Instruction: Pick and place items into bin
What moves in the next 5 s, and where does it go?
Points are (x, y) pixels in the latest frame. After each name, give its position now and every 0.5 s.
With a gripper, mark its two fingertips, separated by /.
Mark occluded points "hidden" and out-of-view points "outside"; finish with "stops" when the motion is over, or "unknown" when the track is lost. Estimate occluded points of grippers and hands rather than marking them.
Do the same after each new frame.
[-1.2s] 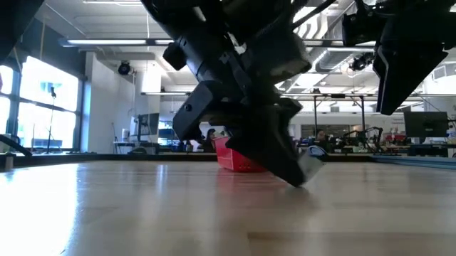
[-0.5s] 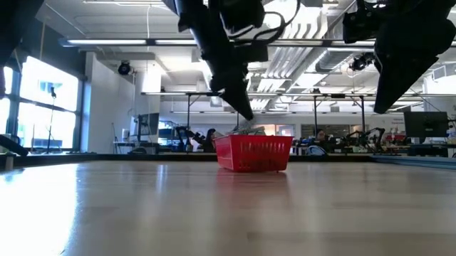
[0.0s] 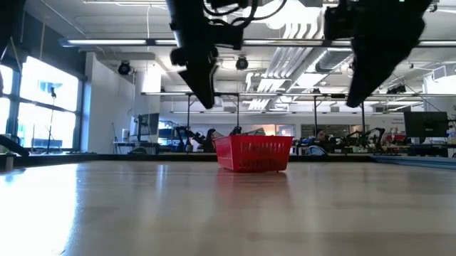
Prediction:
robot's left gripper: (213, 104)/(211, 109) (200, 21)/(201, 12) outside (154, 17)/(150, 3) (118, 28)/(112, 15) (96, 97)/(92, 87) stops
robot's right gripper: (352, 107)/(353, 108) (331, 38)/(328, 58) outside/(350, 12) outside/(374, 19) outside/(373, 35) (382, 63)/(384, 95) (402, 66)/(399, 103) stops

